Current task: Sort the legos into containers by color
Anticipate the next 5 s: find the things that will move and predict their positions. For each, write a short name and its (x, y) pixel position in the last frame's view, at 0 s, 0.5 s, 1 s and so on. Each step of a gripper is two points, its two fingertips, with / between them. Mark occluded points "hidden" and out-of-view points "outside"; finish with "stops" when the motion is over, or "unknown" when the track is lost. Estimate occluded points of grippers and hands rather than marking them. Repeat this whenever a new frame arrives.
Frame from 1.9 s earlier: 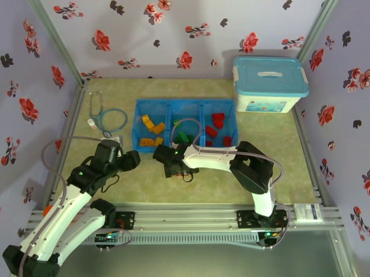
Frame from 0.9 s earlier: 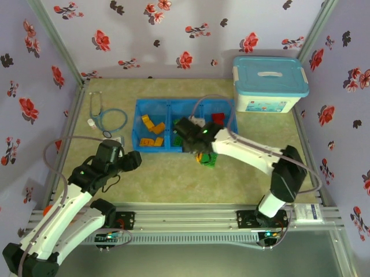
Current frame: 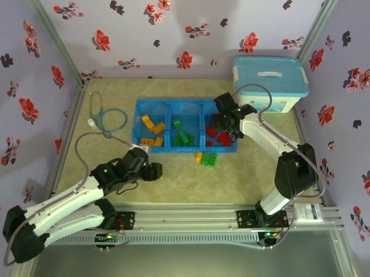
red lego brick: (222, 137) (209, 140) stops
robot's left gripper: (147, 167)/(160, 168) (171, 164)/(184, 166) (189, 157)/(198, 158) (193, 154)/(199, 155) (194, 155)/(200, 155) (170, 176)/(178, 178) (173, 170)/(187, 172) (177, 172)/(189, 174) (173, 167)/(180, 168) (143, 139)/(150, 138) (139, 126)/(154, 122)
robot's right gripper: (216, 126)/(235, 132) (217, 135)/(236, 141) (225, 146)/(244, 153) (226, 148)/(243, 156) (227, 150)/(243, 158) (223, 150)/(239, 158) (222, 151)/(238, 157) (223, 152)/(239, 159) (224, 153)/(240, 160) (225, 156)/(241, 163) (224, 158)/(240, 165)

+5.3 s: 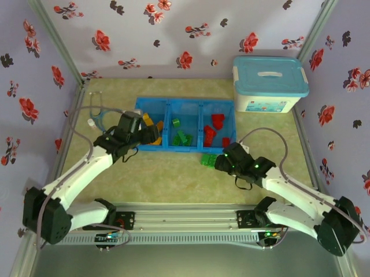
blue three-compartment bin: (184, 125) (183, 125) (183, 125) (181, 124) (177, 124) stops
red lego brick: (208, 140) (208, 140) hidden hidden hidden hidden hidden hidden (199, 143) (200, 141) (201, 139)
yellow lego brick: hidden (149, 133) (148, 133) (146, 131) (143, 128) stops
small green lego brick: (205, 159) (204, 159) (203, 159) (201, 160) (198, 160) (197, 160) hidden hidden (184, 126) stops
robot's left gripper: (140, 133)/(155, 131) (128, 154)/(143, 151) (126, 157)/(141, 154) (126, 157)/(141, 154) (125, 158)/(140, 155) (125, 158)/(139, 155) (123, 158)/(138, 155) (119, 159)/(135, 156) (143, 161)/(160, 163) (187, 160)/(203, 168) (201, 163)/(215, 171)
robot's right gripper: (220, 163)/(235, 168) (202, 157)/(215, 159) (198, 156)/(210, 157) (195, 159)/(206, 159) (192, 158)/(201, 158) (193, 162)/(199, 162) (180, 144)/(186, 144) (172, 128)/(190, 127) (189, 126)/(211, 126) (214, 144)/(236, 147) (232, 148)/(254, 155)

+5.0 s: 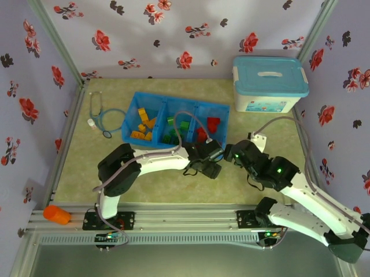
blue three-compartment bin: (176, 124) (176, 124) (176, 123) (177, 117) stops
red lego brick: (201, 139) (201, 138) (201, 137) (202, 128) hidden hidden (202, 128) stops
small green lego brick: (184, 125) (184, 125) (184, 124) (183, 117) (183, 116) stops
long green lego brick: hidden hidden hidden hidden (206, 137) (189, 133) (177, 131) stops
robot's left gripper: (201, 163)/(215, 171) (204, 166)/(213, 171) (205, 164)/(211, 168) (206, 149)/(211, 152) (201, 144)/(206, 147) (174, 124)/(181, 125) (165, 118)/(181, 120) (132, 121)/(152, 123) (103, 143)/(125, 142) (96, 148)/(117, 144) (92, 154)/(112, 149)
robot's right gripper: (231, 148)/(253, 155) (237, 148)/(260, 156) (238, 148)/(260, 156) (237, 148)/(259, 156) (237, 148)/(259, 156) (234, 149)/(256, 157) (234, 150)/(256, 157) (227, 147)/(251, 149) (231, 147)/(254, 147) (241, 142)/(264, 142) (259, 147)/(281, 154)

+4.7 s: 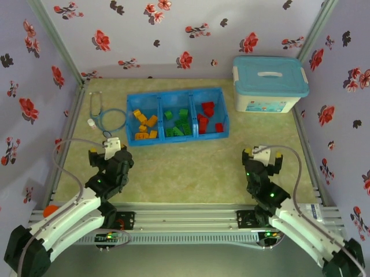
robot's left gripper: (95, 149)/(115, 145) (89, 152)/(109, 146) (85, 149)/(106, 142) (85, 142)/(105, 134) (87, 140)/(107, 132) (95, 128)/(116, 124) stops
robot's right gripper: (252, 149)/(275, 152) (258, 146)/(280, 153) (258, 143)/(280, 150) (258, 134)/(278, 141) (255, 131)/(275, 137) (254, 121)/(274, 126) (252, 125)/(272, 130) (248, 126)/(267, 129) stops

